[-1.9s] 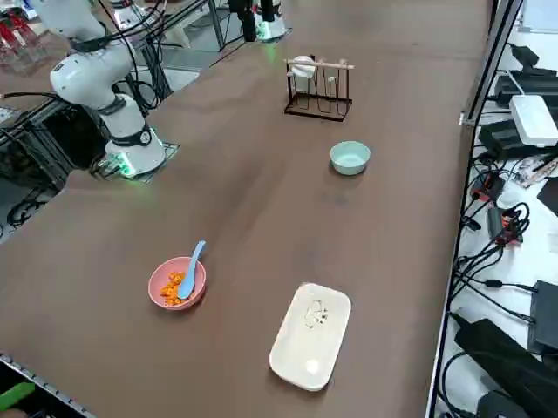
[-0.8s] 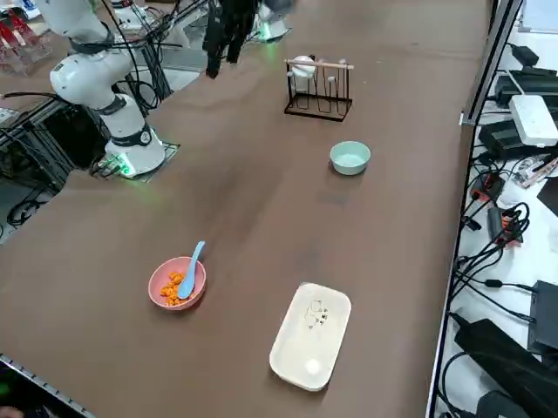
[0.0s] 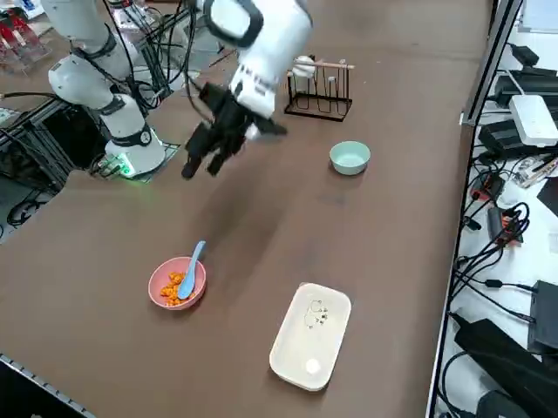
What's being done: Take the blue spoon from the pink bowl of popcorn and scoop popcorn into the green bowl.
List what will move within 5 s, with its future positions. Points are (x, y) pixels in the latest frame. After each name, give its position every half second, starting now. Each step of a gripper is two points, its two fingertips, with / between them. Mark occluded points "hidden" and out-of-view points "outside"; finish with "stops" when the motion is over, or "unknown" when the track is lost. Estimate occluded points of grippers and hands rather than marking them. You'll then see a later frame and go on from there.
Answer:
blue spoon: (189, 275) (189, 275) (189, 275) (189, 275) (189, 275) (188, 275) (186, 274) (184, 266) (188, 258) (196, 258) (201, 258)
gripper: (186, 174)/(211, 172) (195, 214)/(219, 221) (201, 231)/(220, 240) (192, 240)/(210, 249) (189, 248)/(201, 256) (189, 251)/(192, 253) (187, 250)/(190, 252) (185, 238)/(187, 241) (189, 224)/(191, 227) (195, 232)/(197, 235) (205, 225)/(208, 228)

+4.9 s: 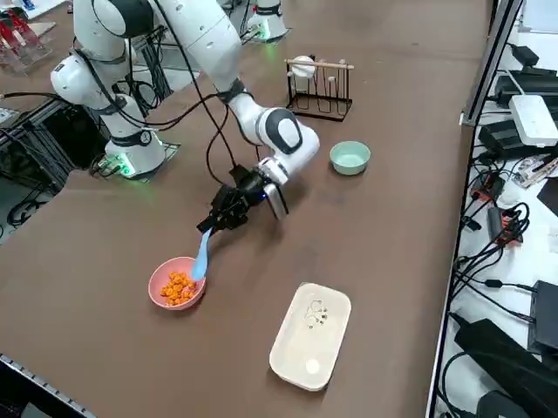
blue spoon: (201, 259) (198, 255) (194, 251) (191, 247) (188, 258) (185, 268) (179, 277) (179, 279) (187, 277) (190, 276) (192, 275)
gripper: (201, 232)/(203, 234) (207, 210)/(209, 212) (195, 207)/(199, 208) (183, 224)/(187, 223) (175, 234)/(179, 232) (174, 250)/(178, 248) (167, 257)/(171, 256) (168, 261)/(173, 260) (183, 254)/(187, 254) stops

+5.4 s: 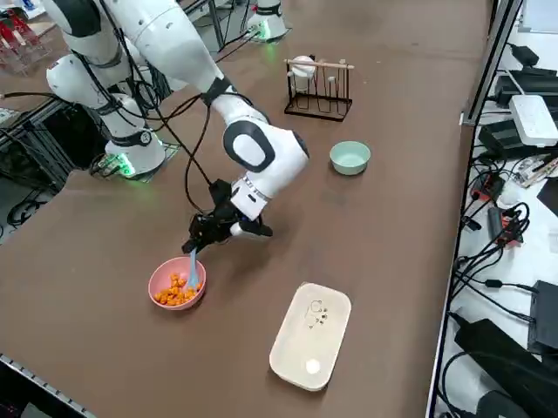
blue spoon: (193, 274) (192, 274) (194, 270) (198, 260) (203, 249) (207, 237) (234, 211) (268, 181) (303, 150) (317, 128) (330, 124)
orange popcorn pieces: (195, 287) (195, 287) (195, 283) (198, 273) (202, 261) (206, 249) (234, 223) (270, 192) (306, 160) (322, 138) (335, 133)
gripper: (187, 251)/(190, 251) (185, 251)/(188, 252) (188, 243)/(191, 245) (185, 236)/(188, 238) (183, 229)/(186, 231) (198, 210)/(201, 213) (236, 177)/(238, 180) (271, 145)/(273, 148) (293, 125)/(295, 128) (302, 108)/(303, 111) (312, 107)/(314, 110)

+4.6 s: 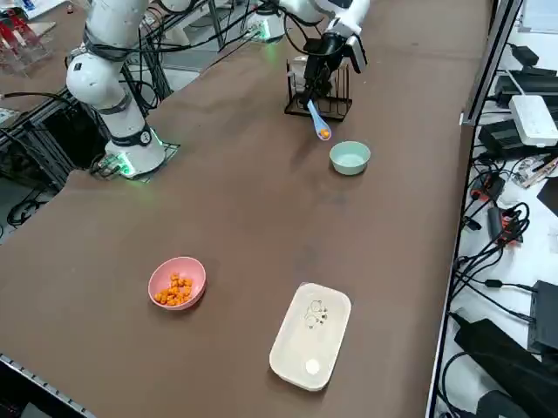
blue spoon: (319, 124) (334, 124) (344, 125) (349, 125) (350, 121) (342, 120) (332, 120) (282, 168) (232, 216) (205, 242) (199, 247)
orange popcorn pieces: (324, 133) (339, 133) (348, 134) (352, 137) (350, 151) (347, 155) stops
gripper: (303, 106)/(305, 108) (316, 109)/(317, 111) (327, 109)/(329, 111) (332, 110)/(334, 111) (334, 104)/(336, 104) (336, 99)/(339, 98) (315, 100)/(318, 100) (271, 136)/(273, 138) (233, 187)/(235, 189) (182, 216)/(185, 217) (169, 228)/(172, 229)

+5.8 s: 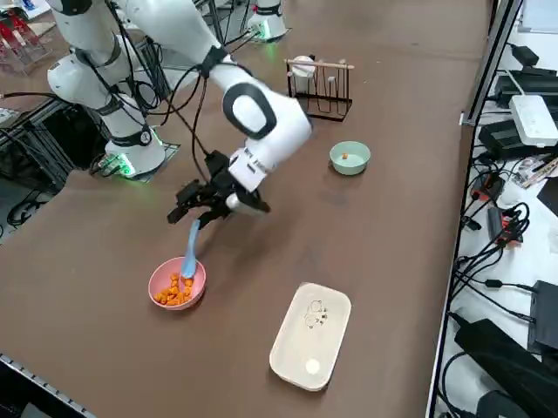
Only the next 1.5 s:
blue spoon: (190, 254) (189, 265) (189, 275) (188, 283)
gripper: (170, 220)/(197, 226) (206, 184)/(236, 187) (238, 161)/(270, 156) (259, 124)/(286, 107)

